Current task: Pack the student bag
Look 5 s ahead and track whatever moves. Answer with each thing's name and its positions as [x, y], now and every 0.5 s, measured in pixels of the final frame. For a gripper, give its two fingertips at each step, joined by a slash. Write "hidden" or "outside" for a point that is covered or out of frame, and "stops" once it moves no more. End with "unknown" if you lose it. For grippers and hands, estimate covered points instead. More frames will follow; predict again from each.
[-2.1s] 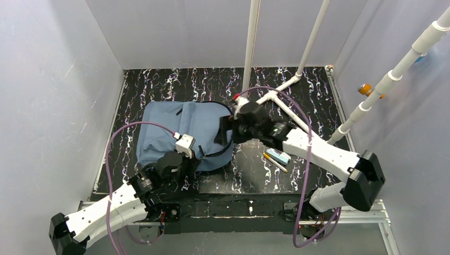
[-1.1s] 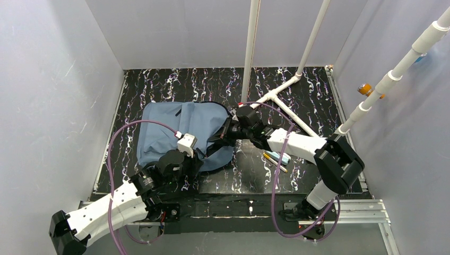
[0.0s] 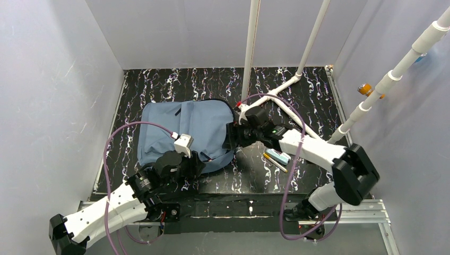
robot's left gripper: [199, 161]/[205, 163] [195, 162]/[202, 165] [191, 162]/[201, 165] [198, 156]/[209, 164] [199, 160]/[199, 160] [194, 163]/[194, 163] [201, 164]/[201, 164] [201, 164]/[201, 164] [200, 163]/[200, 163] [192, 165]/[193, 165] [211, 151]/[219, 159]
robot's right gripper: [223, 146]/[237, 142] [203, 158]/[215, 148] [208, 157]/[211, 154] [212, 155]/[212, 155] [226, 148]/[226, 148] [221, 134]/[229, 132] [204, 156]/[219, 156] [205, 160]/[211, 160] [215, 156]/[215, 156] [230, 137]/[230, 137] [223, 142]/[223, 142]

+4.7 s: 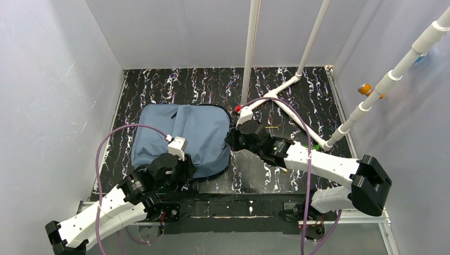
blue backpack: [181, 140] [179, 141] [178, 142] [177, 144] [182, 144] [185, 144] [187, 143] [190, 132] [191, 127] stops
robot's left gripper: [191, 165]/[197, 167] [216, 151]/[222, 159] [213, 158]/[213, 158] [210, 166]/[210, 166] [212, 156]/[220, 161] [166, 157]/[187, 150] [158, 158]/[175, 146] [163, 115]/[180, 108] [179, 134]/[195, 137] [202, 153]/[208, 160] [202, 159]/[202, 159]
robot's right gripper: [226, 139]/[226, 139] [224, 142]/[224, 142] [230, 133]/[230, 133] [227, 132]/[227, 132] [234, 128]/[234, 128] [236, 131]/[236, 131] [234, 135]/[234, 135] [215, 158]/[215, 158] [212, 153]/[212, 153] [213, 150]/[213, 150] [224, 144]/[224, 144]

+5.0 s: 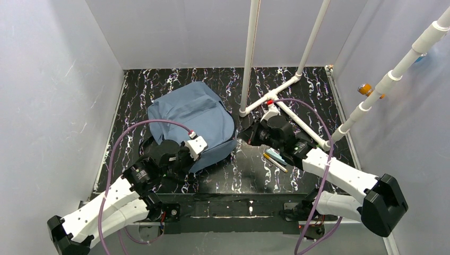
blue backpack: [192, 127] [191, 128] [191, 128] [187, 131] [183, 133] [184, 135] [185, 136] [186, 137] [186, 138] [186, 139] [195, 144]
robot's left gripper: [200, 155]/[200, 155] [204, 151]/[210, 165] [221, 151]/[222, 153] [201, 157]/[201, 157] [188, 159]/[188, 159] [184, 160]/[184, 160] [200, 150]/[209, 167] [219, 155]/[219, 155] [210, 159]/[210, 159] [222, 163]/[222, 163] [242, 145]/[249, 160]
robot's right gripper: [240, 134]/[240, 134] [228, 143]/[228, 143] [227, 144]/[227, 144] [230, 134]/[230, 134] [224, 130]/[224, 130] [220, 127]/[220, 127] [223, 135]/[223, 135] [226, 134]/[226, 134] [223, 123]/[223, 123] [228, 124]/[239, 122] [240, 122]/[257, 119]

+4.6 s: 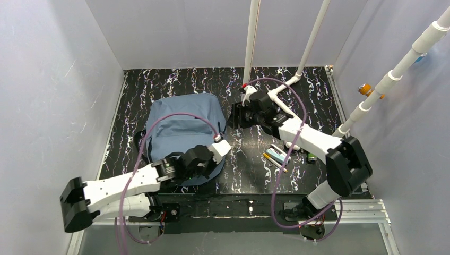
blue backpack: [186, 139] [197, 145] [207, 152] [207, 152] [208, 152] [209, 151] [210, 151] stops
robot's left gripper: [219, 163]/[219, 163] [244, 148]/[251, 163] [193, 123]/[212, 134] [194, 124]/[211, 131] [200, 133]/[212, 137] [182, 133]/[201, 139] [187, 146]/[191, 147] [188, 147]/[190, 148] [193, 149]/[193, 149] stops
robot's right gripper: [226, 123]/[236, 121] [240, 122]/[257, 119] [230, 123]/[243, 121] [220, 127]/[221, 127] [219, 135]/[225, 132] [213, 131]/[219, 126] [213, 130]/[221, 126] [219, 126]/[219, 126] [202, 129]/[202, 129] [196, 128]/[196, 128] [211, 122]/[217, 118]

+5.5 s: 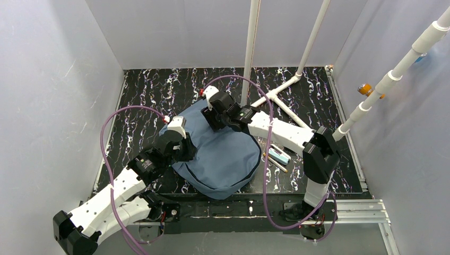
robot's left gripper: [195, 149]/[197, 149] [196, 149]/[198, 149] [196, 149]/[198, 149] [206, 148]/[206, 148] [190, 156]/[193, 156] [192, 158]/[193, 158] [191, 157]/[193, 157] [185, 155]/[189, 155] [180, 146]/[188, 147] [189, 147]/[202, 148] [186, 145]/[202, 145]
robot's right gripper: [211, 124]/[220, 117] [217, 117]/[219, 116] [216, 116]/[216, 116] [195, 134]/[195, 134] [201, 123]/[201, 123] [191, 152]/[191, 152] [192, 151]/[192, 151] [191, 159]/[194, 155] [207, 130]/[217, 125] [216, 112]/[230, 109] [222, 125]/[233, 123]

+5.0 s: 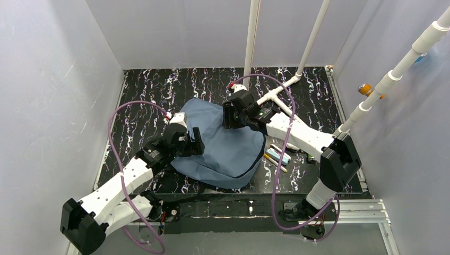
blue backpack: [217, 144] [205, 142] [198, 140] stops
white marker with yellow cap: [275, 163] [275, 163] [275, 163] [275, 163] [271, 161] hidden hidden [250, 132] [217, 129] [206, 141] [203, 151]
robot's left gripper: [186, 146]/[203, 146] [163, 133]/[181, 131] [164, 128]/[183, 127] [175, 128]/[193, 128] [179, 126]/[195, 124] [186, 121]/[196, 118] [190, 112]/[200, 110] [200, 125]/[203, 124] [199, 132]/[202, 130] [197, 132]/[203, 131] [187, 113]/[198, 114]
robot's right gripper: [223, 124]/[233, 122] [216, 134]/[230, 129] [268, 149]/[288, 151] [271, 161]/[291, 166] [268, 168]/[280, 170] [270, 167]/[271, 167] [267, 165]/[267, 165] [252, 141]/[253, 141] [212, 134]/[212, 134] [215, 153]/[215, 153] [214, 152]/[214, 152]

